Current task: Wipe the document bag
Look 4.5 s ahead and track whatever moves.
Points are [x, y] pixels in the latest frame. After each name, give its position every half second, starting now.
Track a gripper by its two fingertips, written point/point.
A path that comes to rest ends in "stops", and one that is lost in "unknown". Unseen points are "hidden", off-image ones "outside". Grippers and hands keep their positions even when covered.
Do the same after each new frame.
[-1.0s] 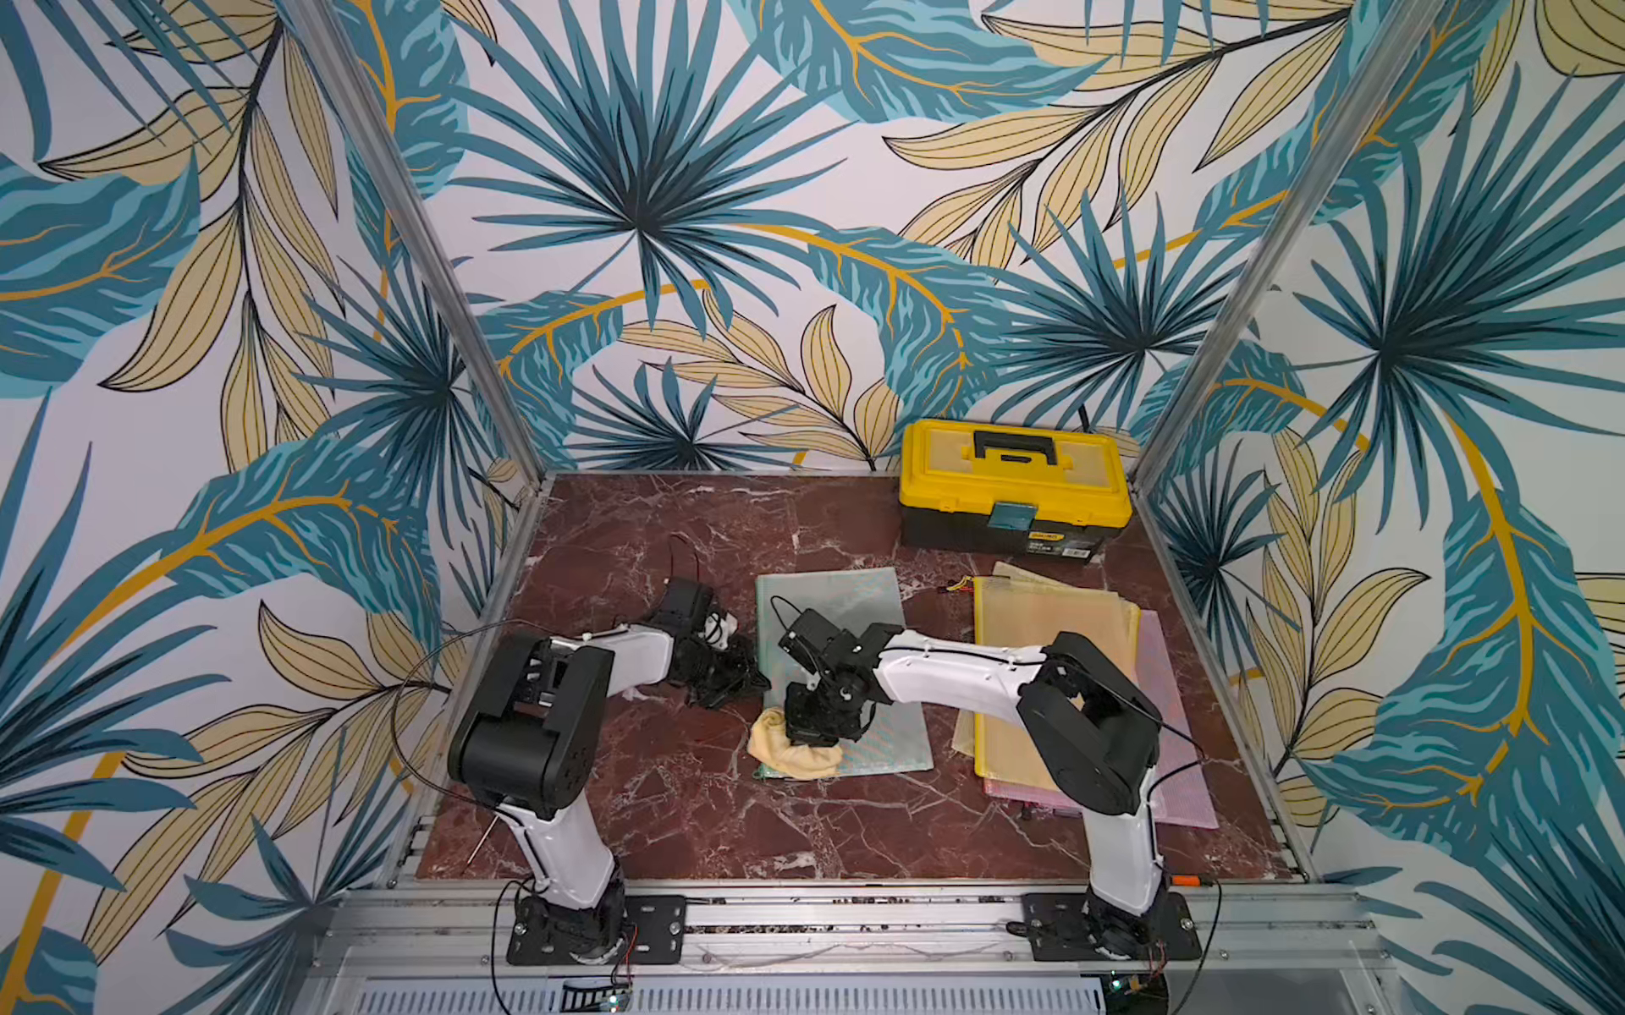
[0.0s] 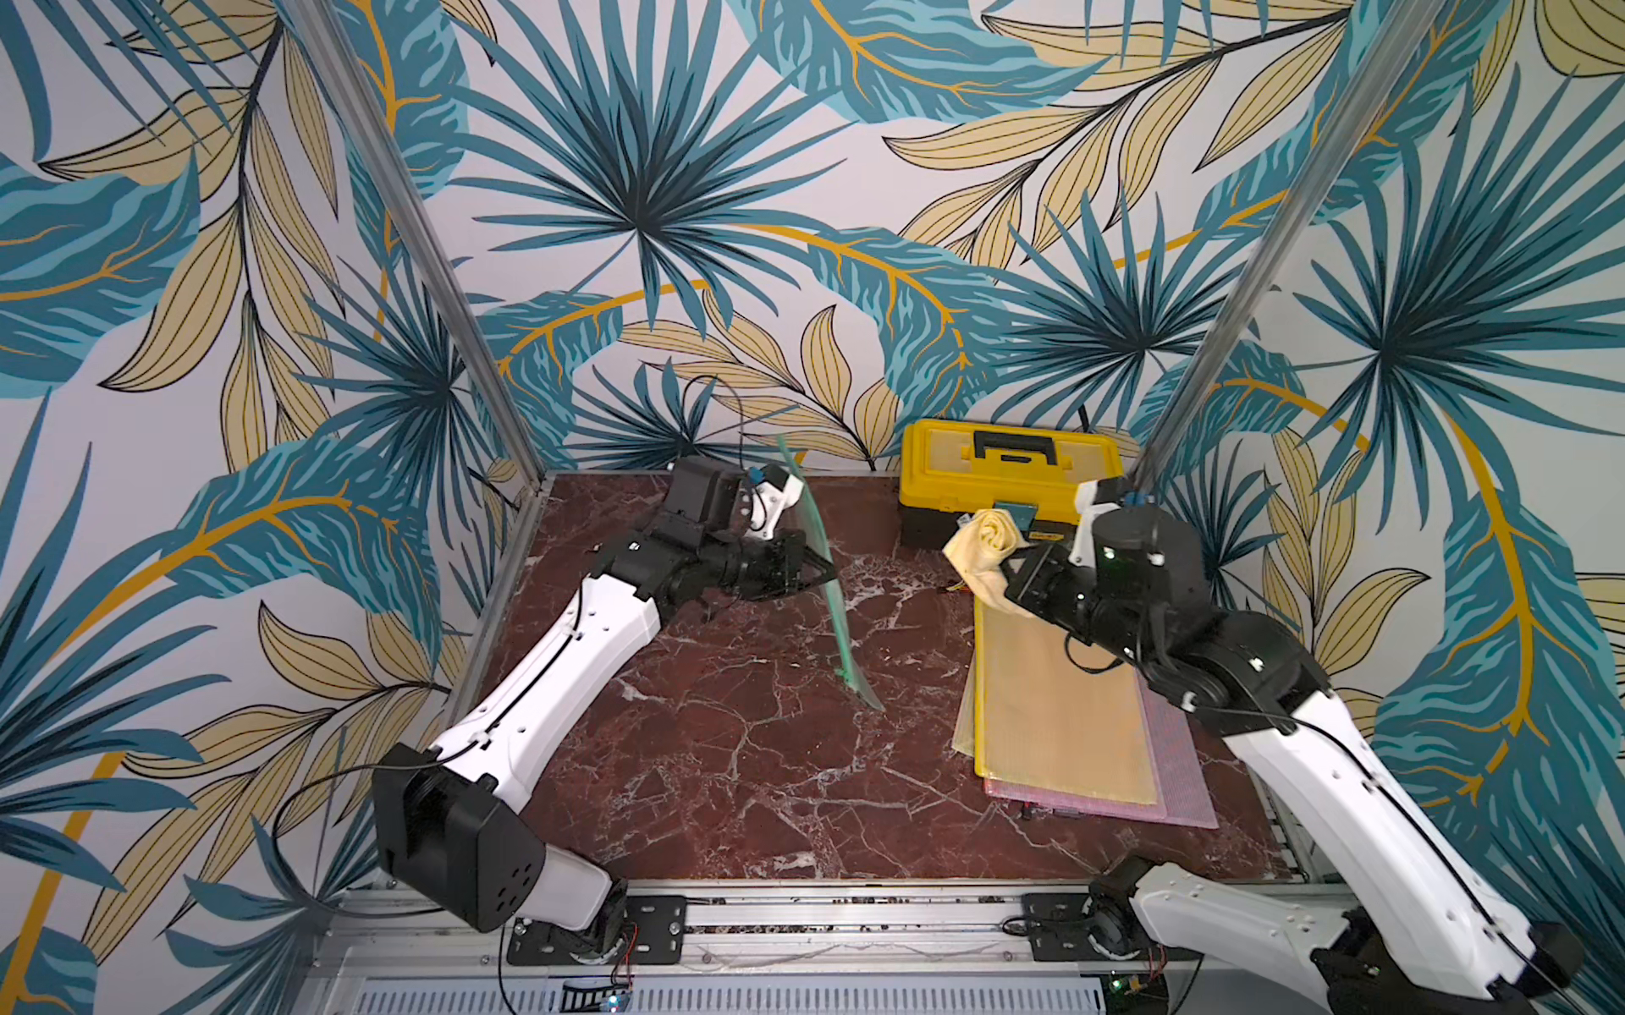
green translucent document bag: [828, 579] [987, 639] [1068, 713] [1084, 728] stops
pale yellow cloth: [985, 556] [1042, 575] [978, 610] [906, 625] [832, 635] [818, 637] stops
robot's left gripper: [835, 574]/[835, 574] [988, 597]/[989, 597] [857, 642]/[910, 635] [646, 645]/[710, 614] [614, 628]/[680, 596] [555, 593]/[618, 572] [572, 613]/[638, 598] [590, 608]/[653, 599] [600, 592]/[663, 588] [614, 613]/[675, 614]
robot's right gripper: [1001, 555]/[1006, 558] [1126, 584]/[1131, 588] [1023, 606]/[1029, 609] [858, 625]/[864, 625] [817, 587]/[878, 592] [893, 597]/[961, 592] [1039, 617]/[1113, 634] [1044, 609]/[1111, 623] [1037, 600]/[1102, 611] [1034, 600]/[1099, 612]

